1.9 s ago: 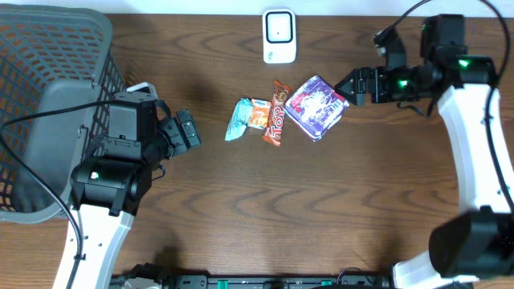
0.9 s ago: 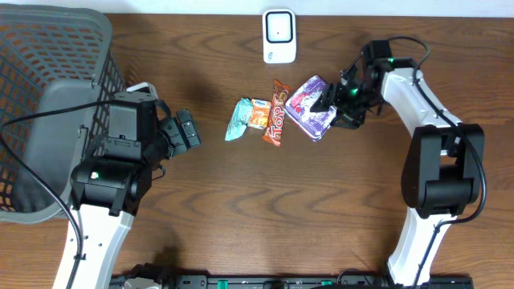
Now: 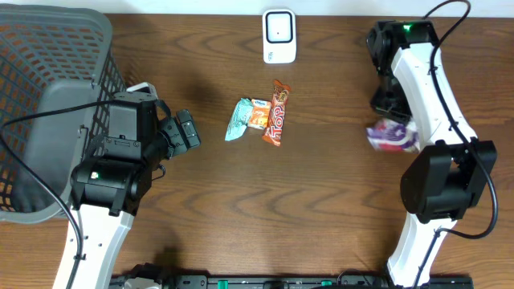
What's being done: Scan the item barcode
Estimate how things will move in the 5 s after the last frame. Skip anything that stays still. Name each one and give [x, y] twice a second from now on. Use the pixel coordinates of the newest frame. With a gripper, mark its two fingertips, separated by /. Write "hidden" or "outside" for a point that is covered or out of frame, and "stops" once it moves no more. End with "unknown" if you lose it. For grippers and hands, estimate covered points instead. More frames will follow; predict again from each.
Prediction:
purple and pink packet: [395, 134] [413, 181] [413, 181] [411, 179] [405, 170] [387, 156] [340, 129] [340, 129] [341, 129] [378, 127] [388, 127]
robot's right gripper: [406, 123]/[406, 123] [401, 136]/[405, 137] [391, 147]/[420, 153] [421, 147]/[461, 174] [407, 181]/[428, 208] [382, 158]/[388, 164] [344, 113]/[351, 118] [343, 138]/[364, 148] [349, 146]/[349, 146] [399, 114]/[399, 114] [397, 129]/[397, 129]

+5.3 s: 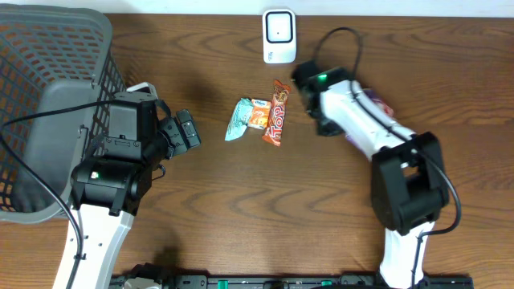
purple and pink packet: [369, 119] [359, 123] [353, 125] [348, 122] [308, 60] [285, 25] [311, 34] [370, 52] [429, 70] [464, 80] [464, 80]
robot's right gripper: [347, 126]/[351, 125] [320, 87]/[362, 82] [373, 108]/[404, 115] [362, 126]/[364, 127] [319, 68]/[319, 68] [300, 23]/[300, 23] [354, 34]/[354, 34] [466, 68]/[466, 68] [487, 60]/[487, 69] [425, 29]/[435, 49] [301, 91]/[334, 99]

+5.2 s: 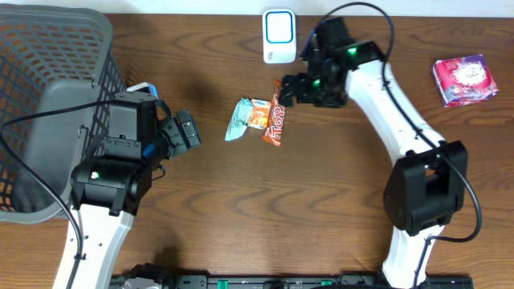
red-brown candy bar: [276, 112] [276, 112] [276, 112] [276, 112] [276, 112] [281, 113] [289, 111] [298, 106] [294, 94] [290, 63] [285, 39]
robot's right gripper: [279, 101]/[313, 102] [265, 107]/[300, 104] [266, 122]/[301, 119] [278, 110]/[302, 110] [274, 109]/[294, 110] [278, 115]/[287, 116] [302, 105]/[302, 105] [297, 89]/[309, 88] [290, 112]/[303, 111] [296, 82]/[296, 82] [282, 25]/[282, 25]

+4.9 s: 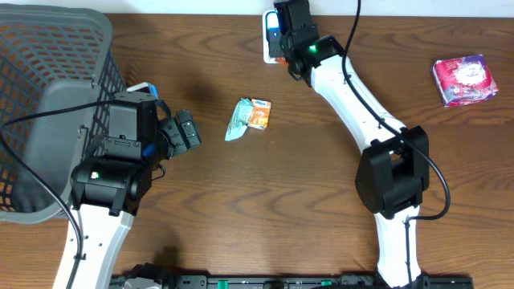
red-brown candy bar: [286, 39] [295, 39] [359, 43] [430, 79] hidden [429, 88] stops
robot's right gripper: [284, 31]/[284, 31] [287, 38]/[287, 38] [375, 33]/[375, 33] [427, 71]/[460, 69] [348, 70]/[381, 72] [255, 105]/[284, 100] [249, 105]/[283, 100] [253, 113]/[274, 114] [239, 112]/[262, 113] [259, 111]/[279, 109] [251, 111]/[270, 109]

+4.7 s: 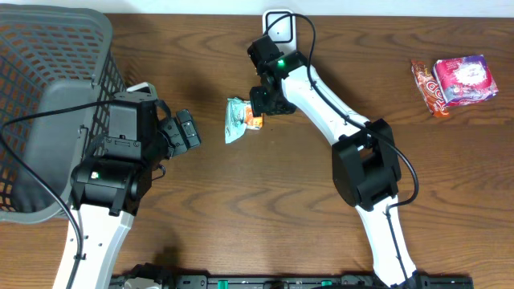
small orange packet: [254, 115] [254, 116] [293, 119] [294, 117] [294, 116] [290, 116] [291, 118] [302, 123] [302, 123] [299, 123] [294, 111]
robot's right gripper: [256, 112]/[277, 110] [252, 118]/[270, 116] [291, 118]/[314, 112] [274, 123]/[294, 112] [277, 123]/[293, 114] [292, 123]/[292, 123] [284, 115]/[284, 115] [317, 116]/[330, 122] [302, 115]/[316, 117] [303, 129]/[304, 129] [297, 111]/[297, 111]

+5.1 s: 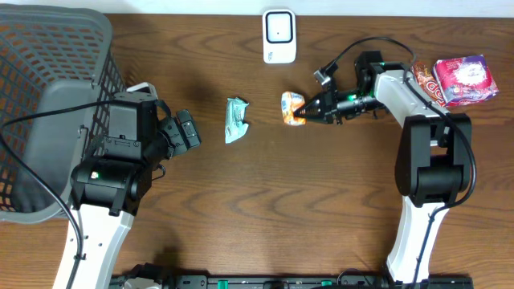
small orange packet: [293, 108] hidden hidden hidden [426, 87] [404, 94] [398, 96] stops
teal wrapper packet: [236, 120] [236, 120] [236, 120] [236, 120] [236, 120] [236, 120] [236, 120] [236, 120] [236, 120] [239, 120] [286, 115]
robot's right gripper: [296, 116]/[296, 116] [327, 67]/[327, 67] [283, 13]/[283, 13] [335, 30]/[335, 30] [404, 76]/[442, 71] [337, 47]/[375, 45] [258, 86]/[291, 75] [238, 109]/[271, 105] [225, 118]/[255, 118] [234, 125]/[242, 125] [287, 109]/[287, 109]

